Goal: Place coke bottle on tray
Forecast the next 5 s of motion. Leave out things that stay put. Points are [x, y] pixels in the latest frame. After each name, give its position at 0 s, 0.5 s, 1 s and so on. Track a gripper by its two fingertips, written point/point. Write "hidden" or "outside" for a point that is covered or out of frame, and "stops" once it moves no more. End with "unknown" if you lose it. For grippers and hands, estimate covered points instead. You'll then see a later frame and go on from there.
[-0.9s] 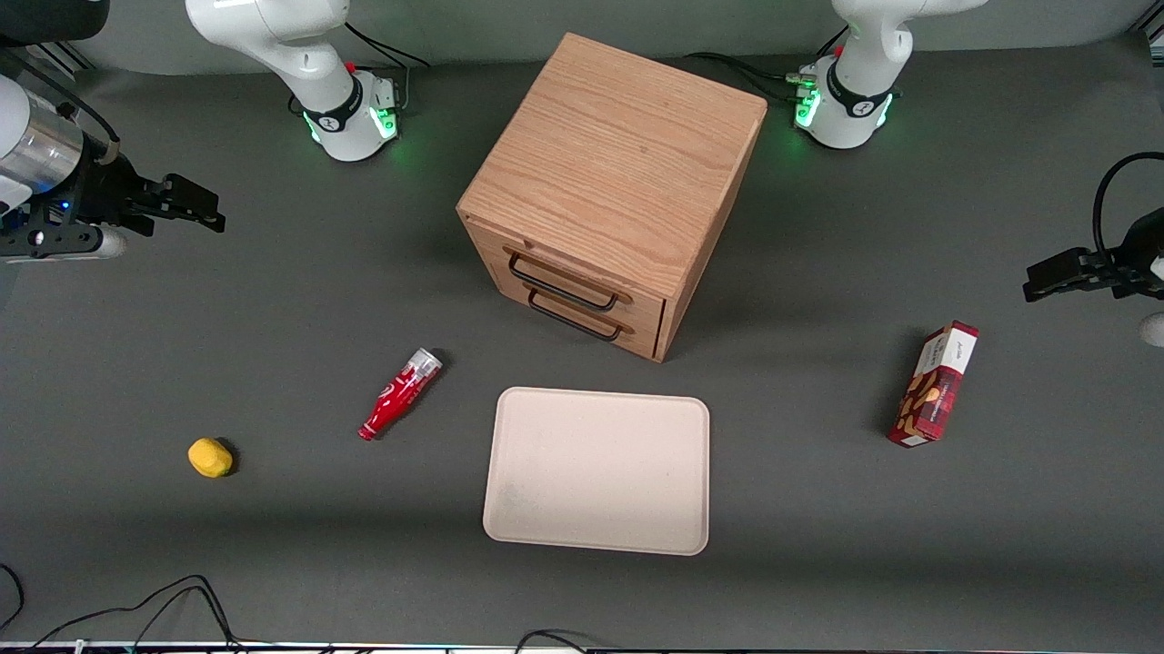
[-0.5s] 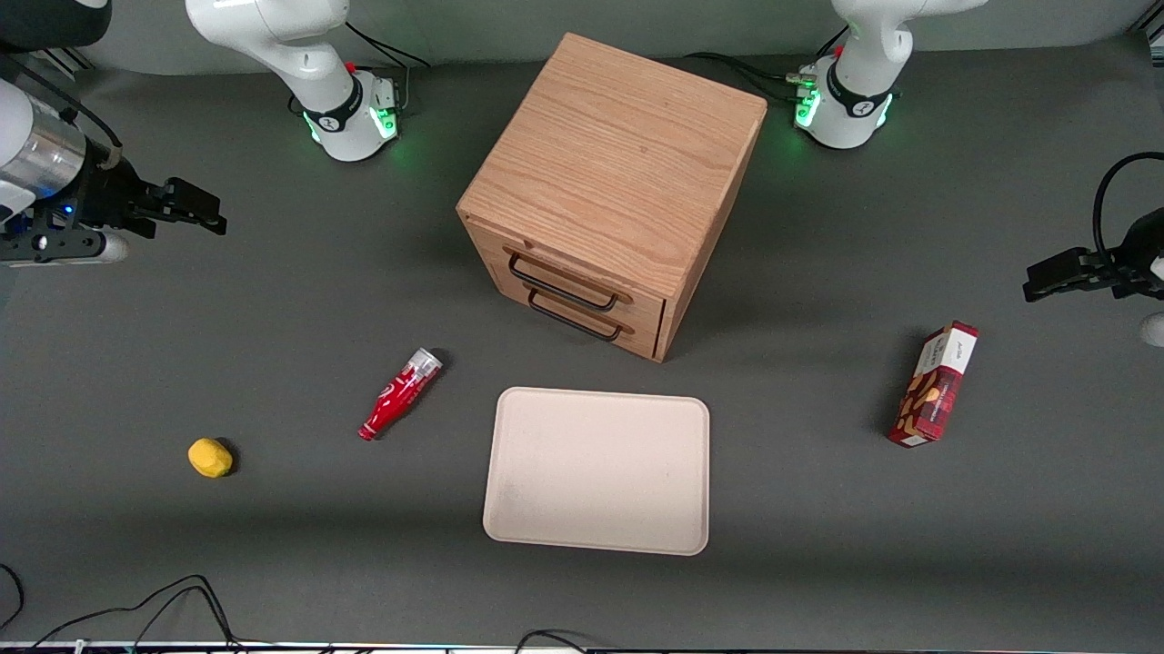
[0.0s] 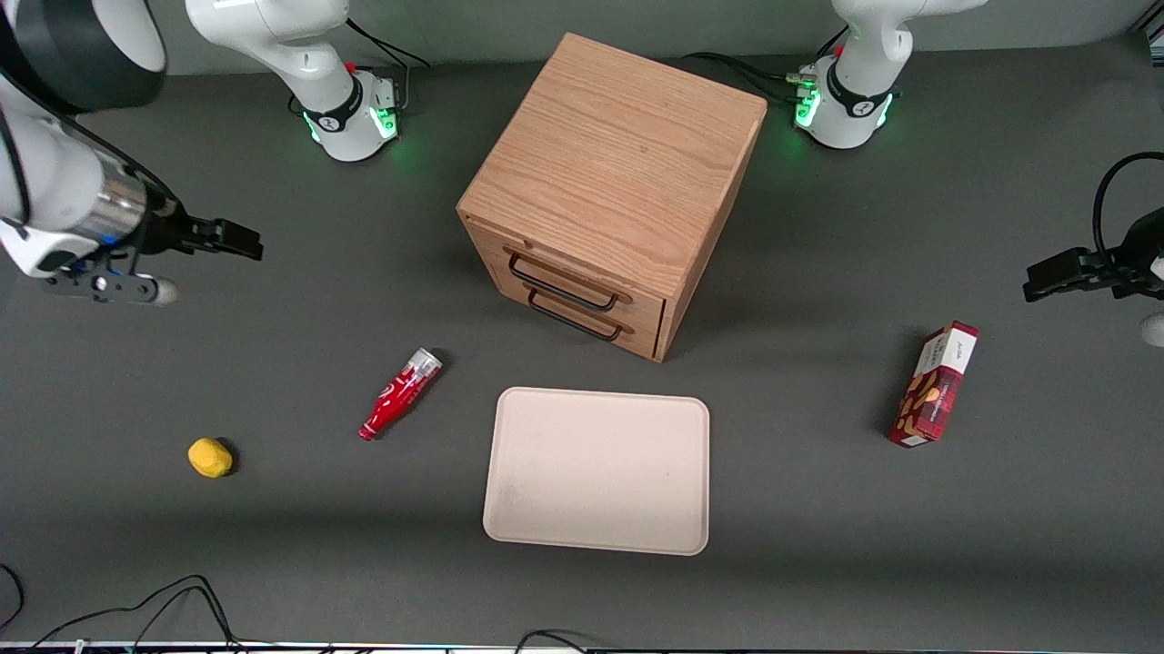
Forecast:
red coke bottle: [400, 392] [400, 392] [400, 392] [400, 392] [400, 392] [400, 392] [401, 394] [374, 377] [323, 347] [273, 318] [280, 331]
gripper: [198, 248]/[260, 254] [290, 306]/[340, 330] [347, 343]/[387, 372] [371, 368]/[405, 399] [388, 375]/[419, 406] [391, 375]/[422, 406] [395, 379]/[420, 404] [398, 383]/[416, 402] [378, 376]/[398, 395] [273, 304]/[301, 324] [263, 310]/[294, 330]

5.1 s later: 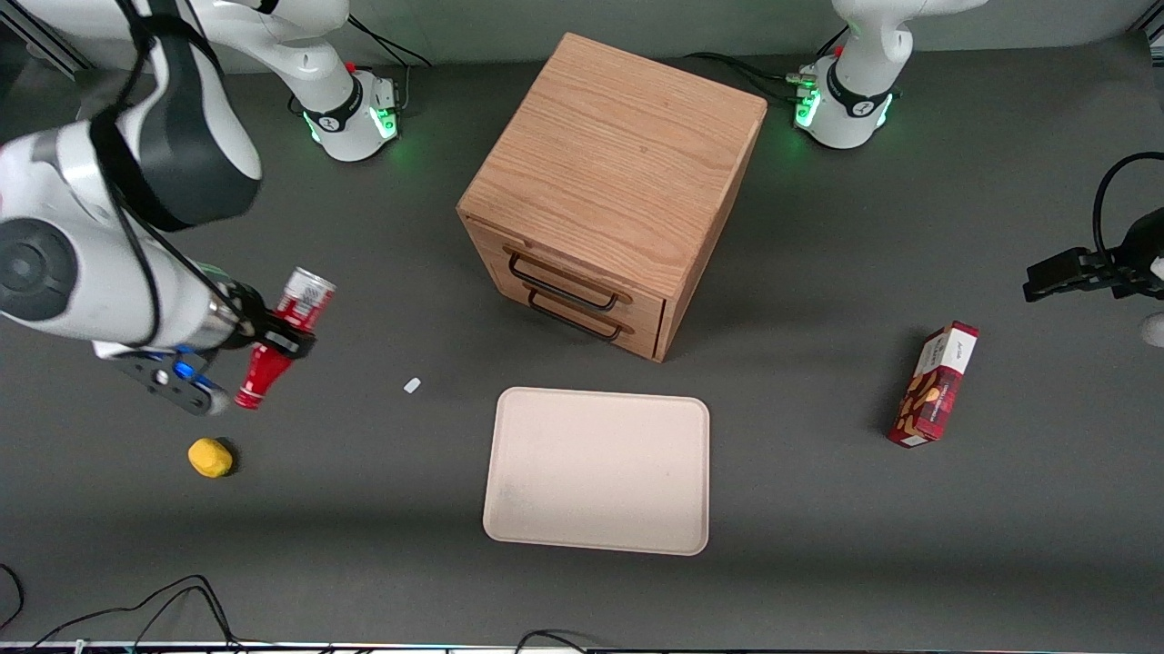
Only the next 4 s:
red coke bottle: [286, 336] [461, 417] [499, 450] [513, 447] [508, 449] [516, 447] [520, 447] stops
gripper: [279, 321]/[311, 340] [447, 412]/[478, 422] [482, 438]/[512, 442] [499, 438]/[528, 441] [492, 443]/[525, 447] [483, 442]/[532, 447] [483, 442]/[532, 448] [482, 444]/[532, 450] [437, 410]/[494, 418]

